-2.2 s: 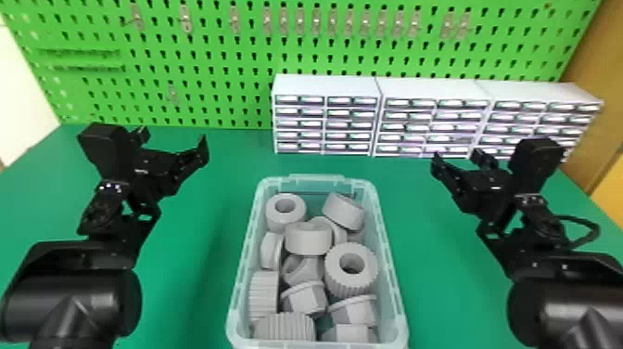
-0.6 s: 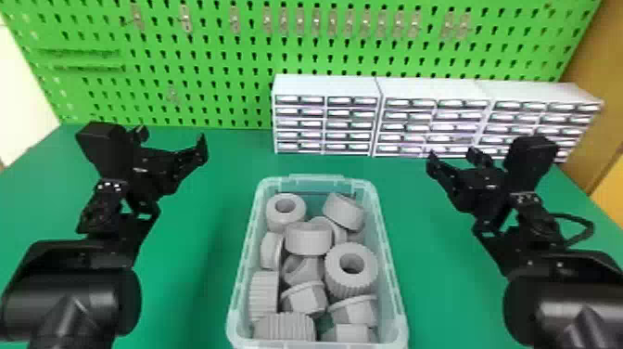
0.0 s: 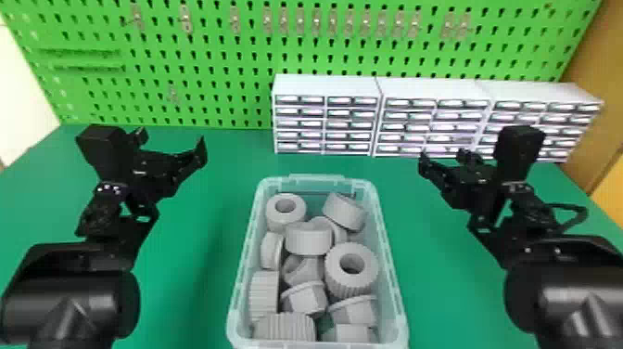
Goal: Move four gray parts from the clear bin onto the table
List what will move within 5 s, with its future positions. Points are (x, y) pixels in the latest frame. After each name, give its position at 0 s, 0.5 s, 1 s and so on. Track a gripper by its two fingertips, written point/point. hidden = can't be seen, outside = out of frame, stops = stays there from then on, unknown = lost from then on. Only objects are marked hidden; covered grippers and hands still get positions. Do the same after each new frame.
robot's right gripper: (423, 151)/(457, 148) (392, 156)/(423, 150) (361, 162)/(390, 156) (360, 187)/(390, 182) (365, 195)/(396, 190) (364, 196)/(394, 192) (351, 195)/(379, 189) (351, 191)/(377, 184) (335, 192)/(359, 184) (326, 202)/(348, 193) (328, 203)/(350, 194)

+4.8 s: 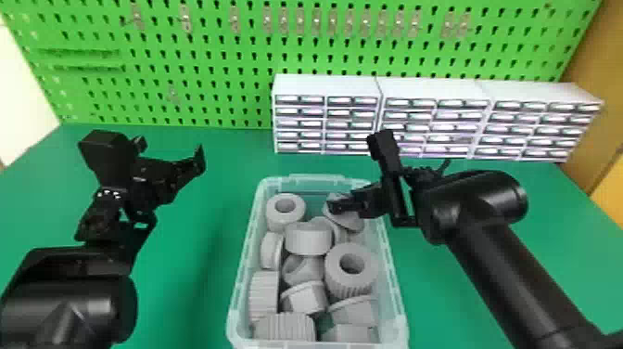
gray bearing ring: (344, 212) (341, 213) (339, 213) (335, 195) (331, 176) (365, 189) (425, 222) (457, 251) (449, 266) (444, 272) (446, 280)
robot's right gripper: (327, 202)/(349, 193) (325, 205)/(346, 195) (322, 207)/(329, 204) (317, 208)/(324, 204) (307, 184)/(314, 180) (364, 143)/(372, 139) (441, 191)/(451, 190) (441, 241)/(450, 240) (432, 257)/(441, 256) (427, 260)/(437, 259) (424, 262)/(447, 260)

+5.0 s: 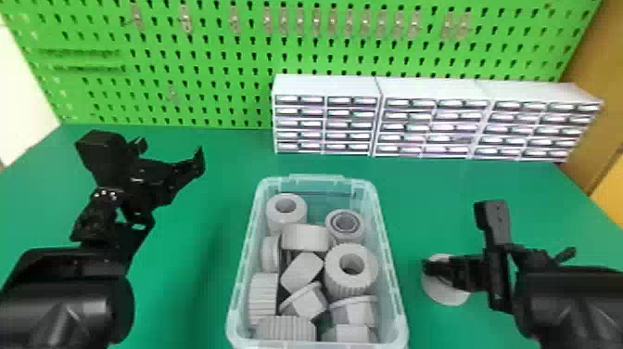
robot's right gripper: (424, 262)/(447, 260) (427, 241)/(453, 240) (384, 206)/(410, 201) (346, 208)/(371, 199) (334, 209)/(359, 198) (324, 215)/(349, 203) (322, 225)/(346, 212) (323, 229)/(348, 216) (315, 231)/(339, 218) (315, 221)/(335, 207) (309, 220)/(326, 207)

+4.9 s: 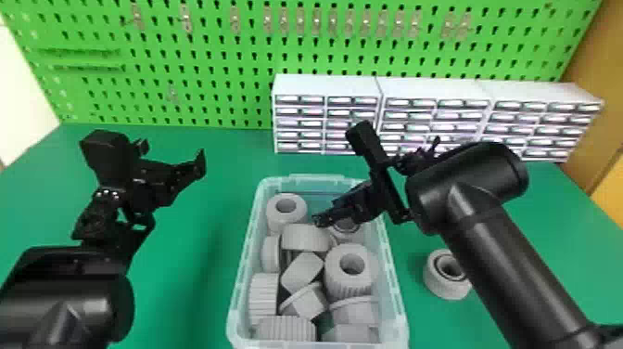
smooth gray ring: (305, 238) (305, 238) (305, 238) (305, 238) (305, 238) (305, 239) (304, 242) (305, 237) (304, 221) (315, 197) (344, 179)
robot's right gripper: (312, 218)/(329, 205) (301, 226)/(317, 213) (299, 224)/(312, 210) (292, 228)/(305, 215) (291, 232)/(303, 219) (287, 238)/(300, 225) (279, 244)/(286, 236) (281, 239)/(287, 232) (281, 220)/(286, 214) (288, 198)/(293, 192) (321, 176)/(327, 170)

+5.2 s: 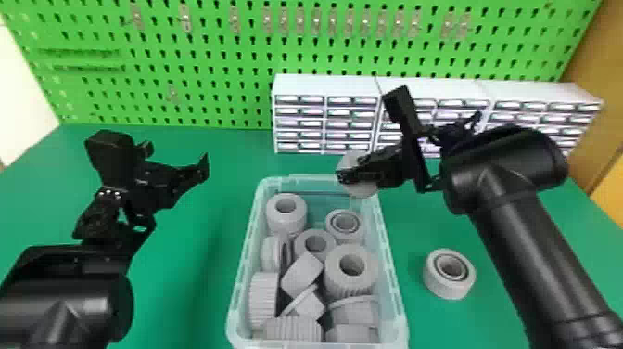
smooth gray ring: (358, 174) (401, 188) (435, 208) (466, 231) (503, 251) (532, 269) (529, 280) (511, 283) (502, 293) stops
robot's right gripper: (336, 173)/(342, 167) (377, 181)/(385, 177) (412, 208)/(420, 206) (435, 228)/(444, 226) (472, 242)/(482, 241) (504, 262)/(515, 261) (505, 268)/(516, 267) (488, 262)/(507, 259) (481, 259)/(500, 255) (480, 254)/(500, 250) (473, 232)/(497, 226)

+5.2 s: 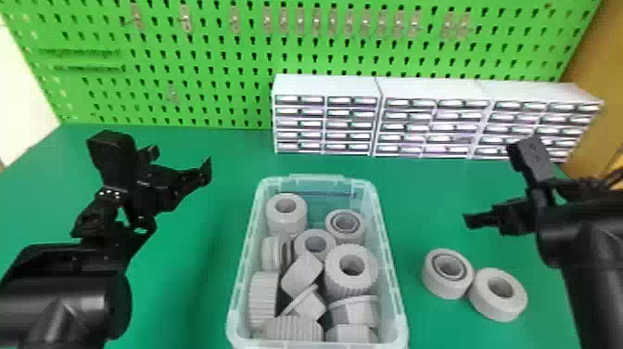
robot's right gripper: (466, 218)/(491, 210) (448, 186)/(475, 176) (406, 185)/(432, 172) (378, 202)/(404, 188) (375, 217)/(402, 202) (390, 239)/(418, 223) (399, 251)/(427, 235) (399, 250)/(426, 234) (398, 247)/(426, 230) (399, 243)/(426, 224) (402, 244)/(428, 226)

